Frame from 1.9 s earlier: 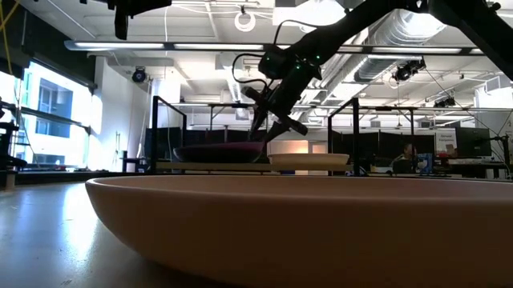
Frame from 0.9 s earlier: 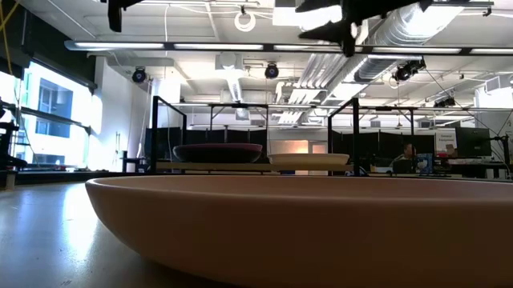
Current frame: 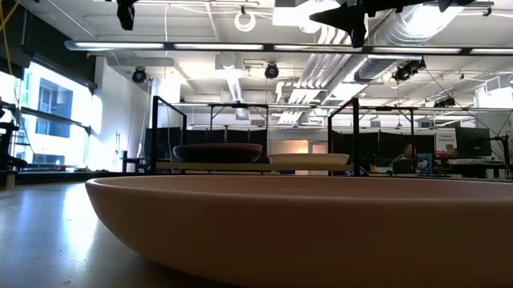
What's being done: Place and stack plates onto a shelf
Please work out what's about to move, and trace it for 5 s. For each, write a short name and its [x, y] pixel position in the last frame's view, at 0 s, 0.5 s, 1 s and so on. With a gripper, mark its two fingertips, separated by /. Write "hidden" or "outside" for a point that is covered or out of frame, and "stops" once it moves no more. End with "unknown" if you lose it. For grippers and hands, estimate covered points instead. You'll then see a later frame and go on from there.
pink plate: [329, 226] [329, 226] [329, 226] [329, 226] [329, 226] [329, 226] [331, 226] [331, 226] [291, 118] [237, 30] [201, 44]
robot's left gripper: outside outside outside outside [170, 51]/[167, 20] [193, 153]/[210, 122] [195, 190]/[214, 170] [192, 199]/[210, 183] [210, 171]/[210, 171] [199, 75]/[199, 74] [181, 67]/[181, 67]
robot's right gripper: outside/[309, 17] outside/[309, 12] [309, 0]/[309, 1] [309, 2]/[309, 2] outside [342, 9]/[342, 9] [342, 9]/[342, 9] [340, 9]/[340, 9] [340, 9]/[340, 9] [339, 10]/[339, 10] outside

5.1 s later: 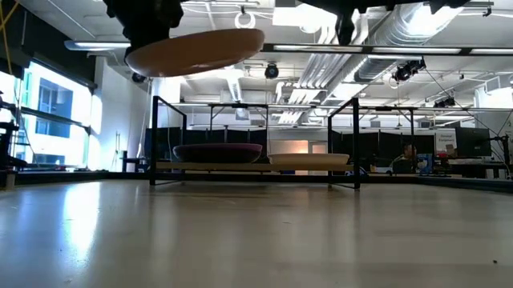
pink plate: [195, 53] [220, 62] [224, 68] [222, 66] [226, 62] [235, 51] [247, 50] [267, 85] [288, 121] [288, 97] [289, 73]
robot's left gripper: [178, 70]/[178, 70] [193, 77]/[193, 77] [193, 87]/[193, 87] [191, 87]/[191, 87] [192, 86]/[192, 86] [196, 77]/[198, 74] [165, 36]/[167, 30] [149, 23]/[149, 22] [149, 28]/[149, 28] [148, 27]/[148, 27] [176, 26]/[177, 24]
robot's right gripper: outside [294, 7]/[294, 7] [285, 41]/[291, 53] [265, 52]/[278, 79] [268, 63]/[272, 71] [277, 76]/[277, 77] [275, 68]/[276, 68] [305, 84]/[305, 84] [312, 108]/[312, 108] [304, 101]/[304, 101] [309, 67]/[309, 67]

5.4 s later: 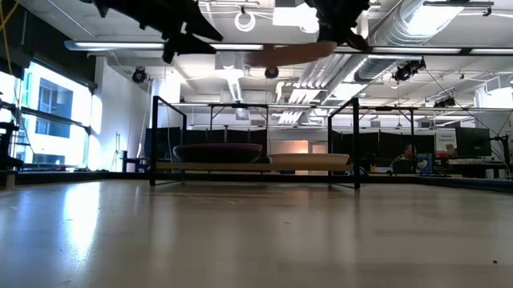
pink plate: [289, 54] [333, 64] [372, 97] [381, 126] [358, 131] [336, 137] [320, 138] [309, 137] [305, 150] stops
robot's left gripper: [217, 50]/[222, 39] [215, 48]/[219, 35] [213, 42]/[217, 29] stops
robot's right gripper: [315, 58]/[315, 58] [357, 59]/[357, 59] [421, 73]/[421, 73] [412, 125]/[412, 125] [397, 138]/[397, 138] [369, 142]/[369, 142] [354, 146]/[354, 146] [343, 143]/[343, 143] [334, 136]/[343, 144] [347, 127]/[358, 137] [354, 142]/[355, 143]

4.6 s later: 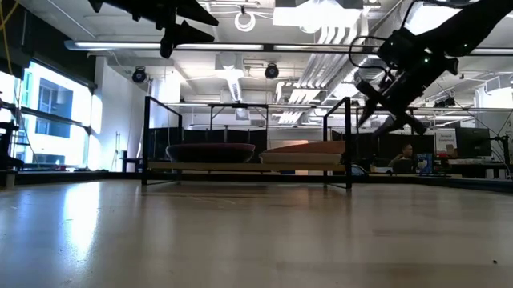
pink plate: [305, 150] [305, 150] [301, 151] [297, 151] stops
robot's left gripper: [214, 39]/[218, 26] [214, 40]/[218, 27] [214, 40]/[218, 27] [214, 40]/[218, 27] [214, 40]/[218, 27] [214, 41]/[218, 28] [190, 5]/outside outside [160, 6]/[160, 6] [151, 27]/[151, 27] [154, 44]/[154, 44]
robot's right gripper: [354, 128]/[365, 137] [355, 147]/[356, 147] [344, 150]/[344, 150] [343, 148]/[343, 148] [339, 151]/[339, 151] [335, 151]/[335, 151] [360, 124]/[360, 124] [357, 41]/[357, 41] [354, 25]/[354, 25] [361, 13]/[361, 13] [378, 7]/[378, 7]

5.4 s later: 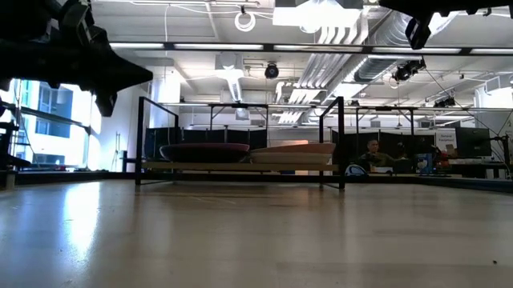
robot's left gripper: [154, 76]/[154, 76] [154, 72]/[154, 72] [154, 72]/[154, 72] [145, 56]/[145, 56] [136, 35]/[136, 35] [136, 42]/[136, 42] [136, 68]/[136, 68] stops
robot's right gripper: [379, 3]/[379, 3] [380, 29]/[380, 29] [387, 70]/[387, 70] [396, 84]/[396, 84] [400, 104]/[400, 104] [400, 104]/[400, 104] [400, 104]/[400, 104] [400, 104]/[400, 104] [401, 79]/[401, 79] stops

